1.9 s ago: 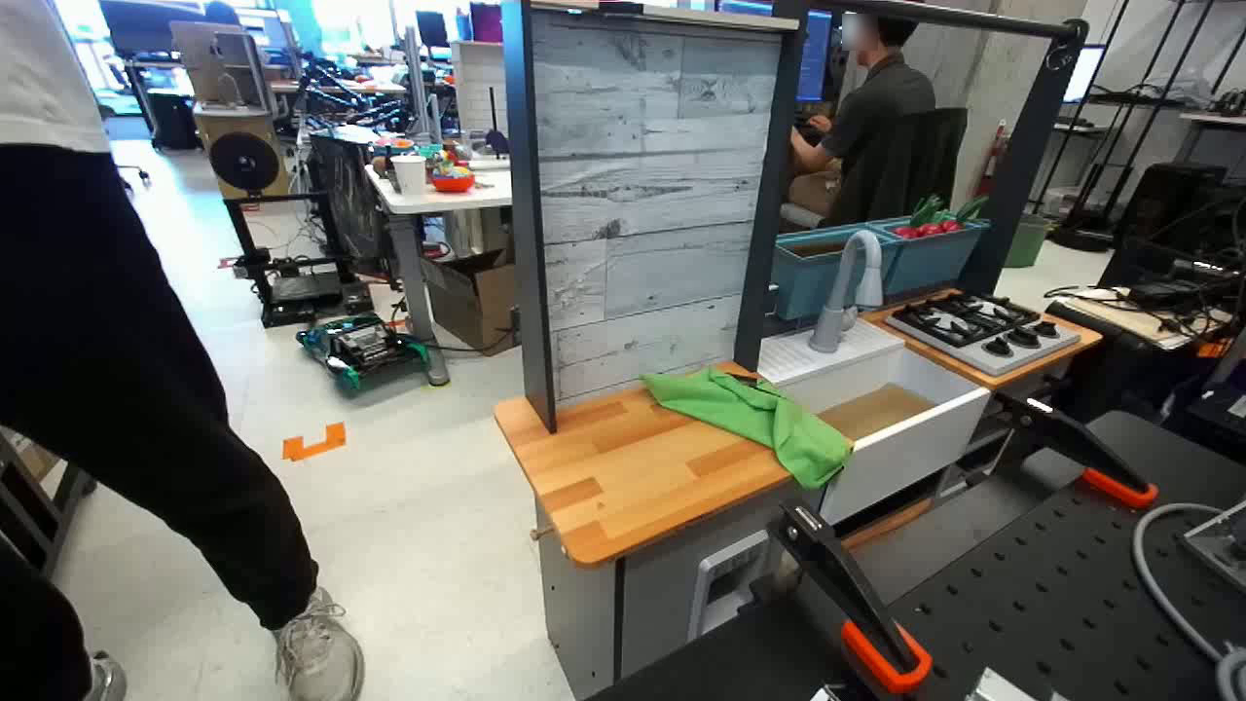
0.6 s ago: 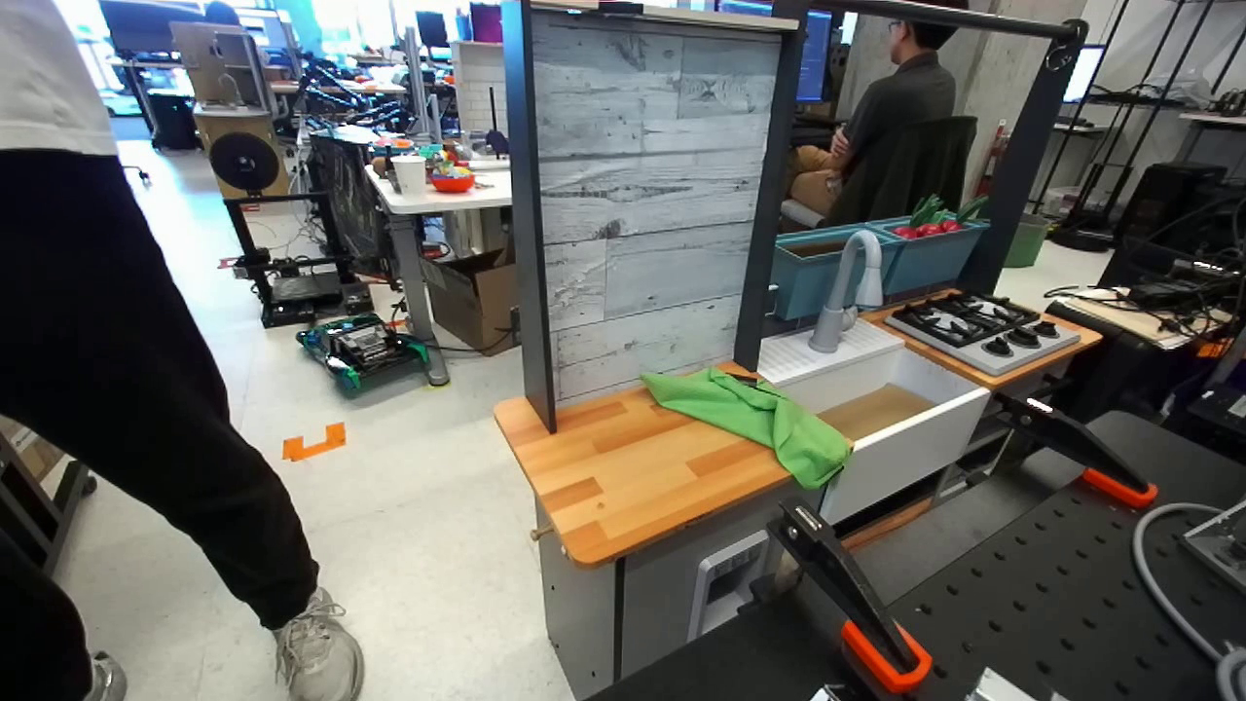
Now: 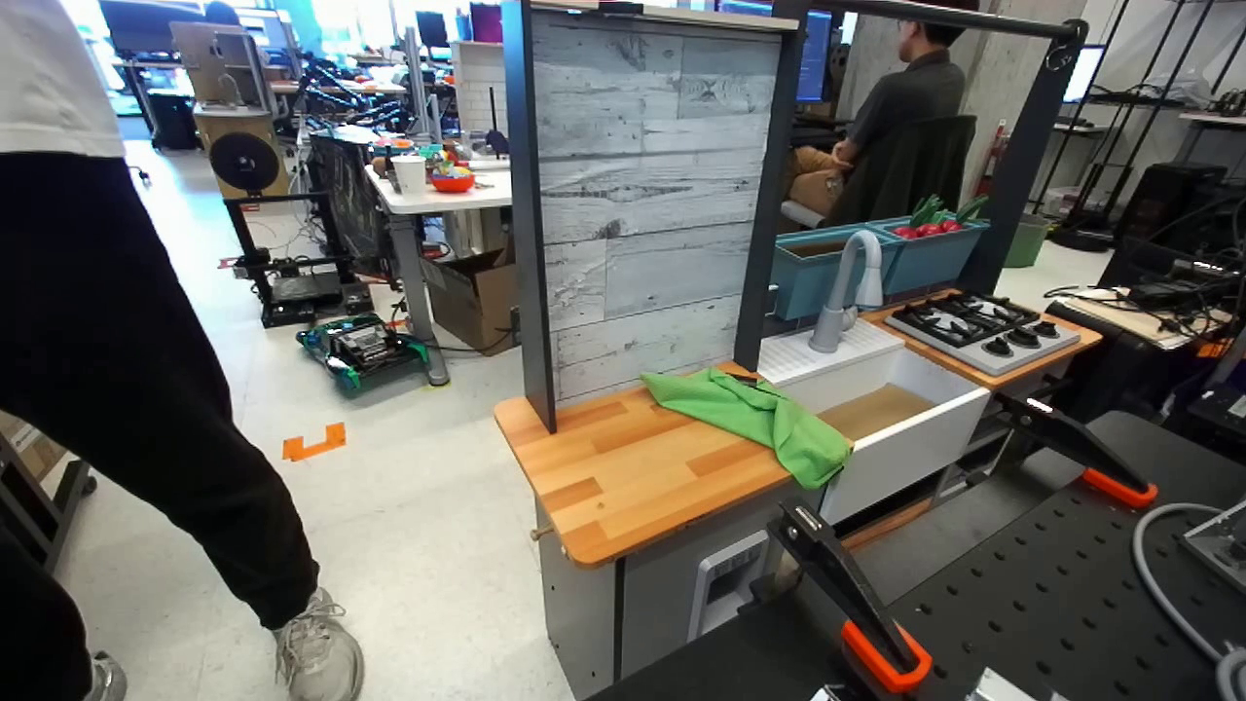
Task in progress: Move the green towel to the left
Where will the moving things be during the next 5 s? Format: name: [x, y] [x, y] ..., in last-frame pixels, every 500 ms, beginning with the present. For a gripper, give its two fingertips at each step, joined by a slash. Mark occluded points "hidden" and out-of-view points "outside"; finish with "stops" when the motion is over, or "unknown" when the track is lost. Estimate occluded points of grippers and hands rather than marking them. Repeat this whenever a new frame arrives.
gripper: outside outside outside outside outside outside outside outside outside outside [873, 4]/outside

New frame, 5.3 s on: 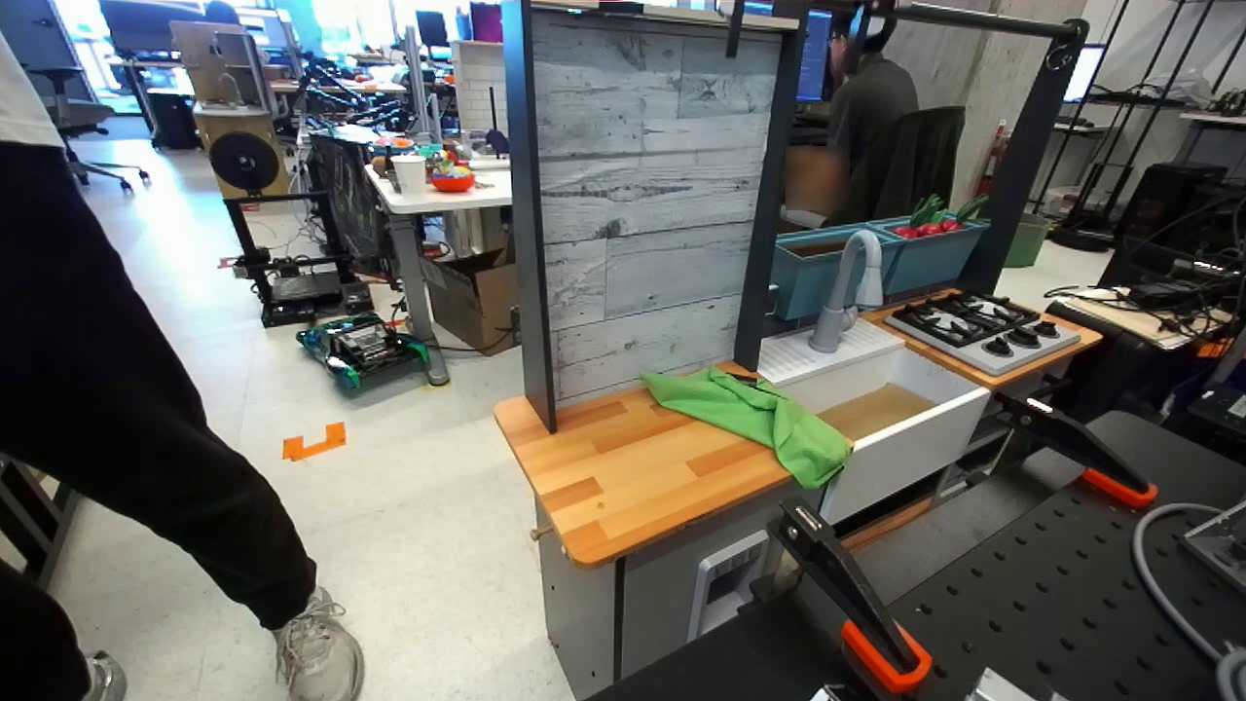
gripper: [845, 74]/[738, 61] [799, 209]/[708, 208] [792, 263]/[710, 267] [803, 305]/[725, 311] [807, 330]/[733, 337] [804, 351]/[735, 359] [802, 368]/[738, 377] [798, 376]/[739, 389] [787, 383]/[742, 395] [767, 389]/[756, 393] [758, 389]/[757, 390]

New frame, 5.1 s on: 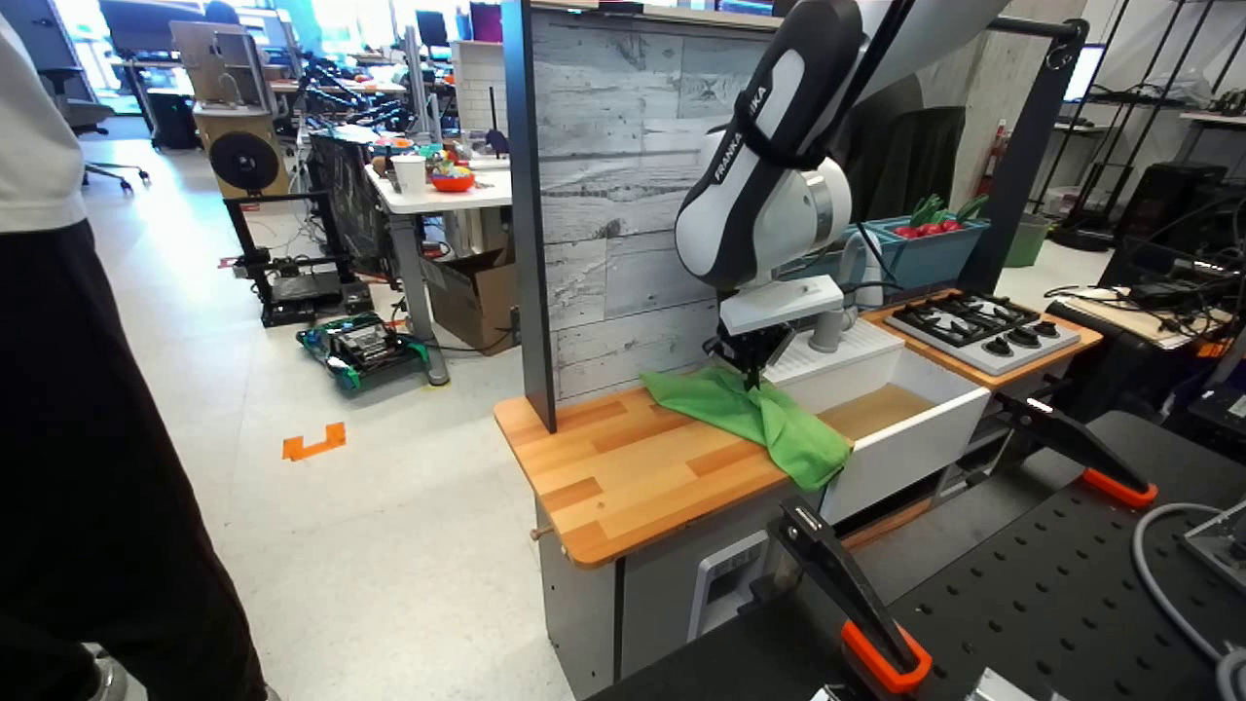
green towel: [759, 417] [747, 415] [736, 417] [721, 424] [710, 436] [701, 446] [704, 452] [710, 460] stops
gripper: [753, 389]/[752, 389] [722, 382]/[721, 383] [702, 371]/[701, 372] [668, 371]/[667, 372] [646, 389]/[645, 389] [624, 395]/[622, 396] [624, 414]/[623, 415] [642, 435]/[641, 436] [645, 433]/[632, 447] [649, 412]/[614, 451] [648, 405]/[606, 449]

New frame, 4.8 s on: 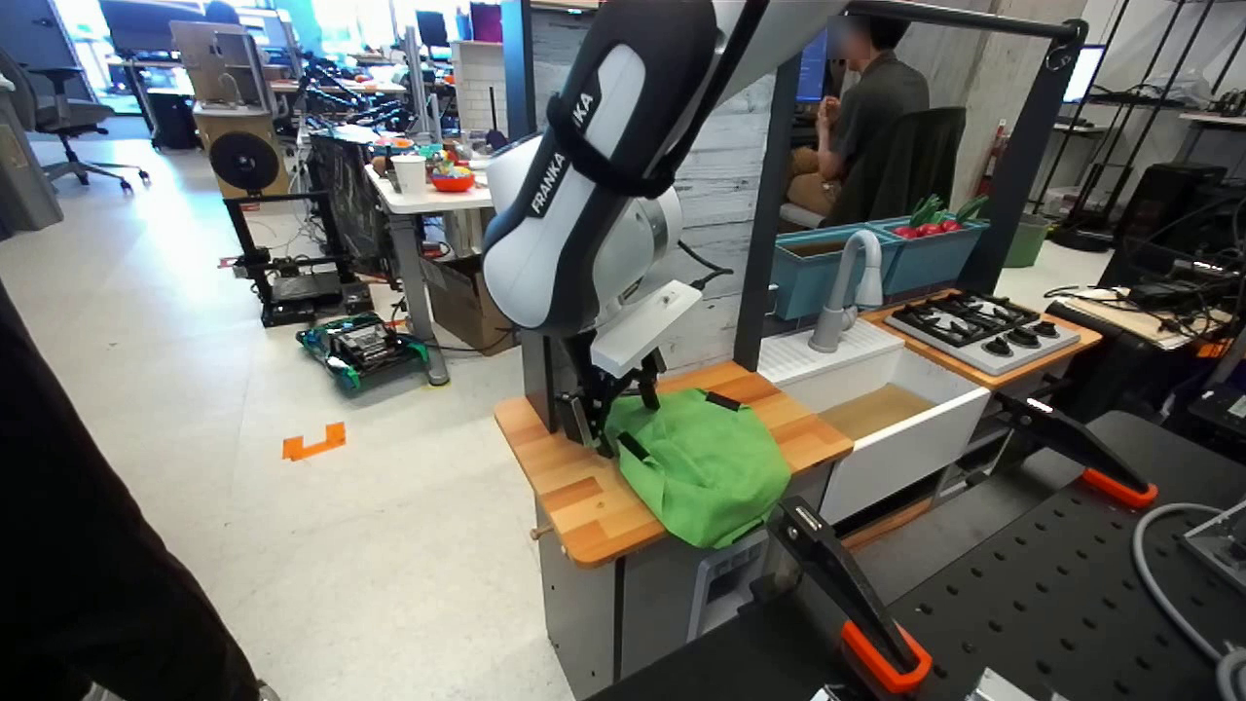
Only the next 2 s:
gripper: [651, 407]/[609, 451] [653, 400]/[610, 443] [669, 386]/[620, 424] stops

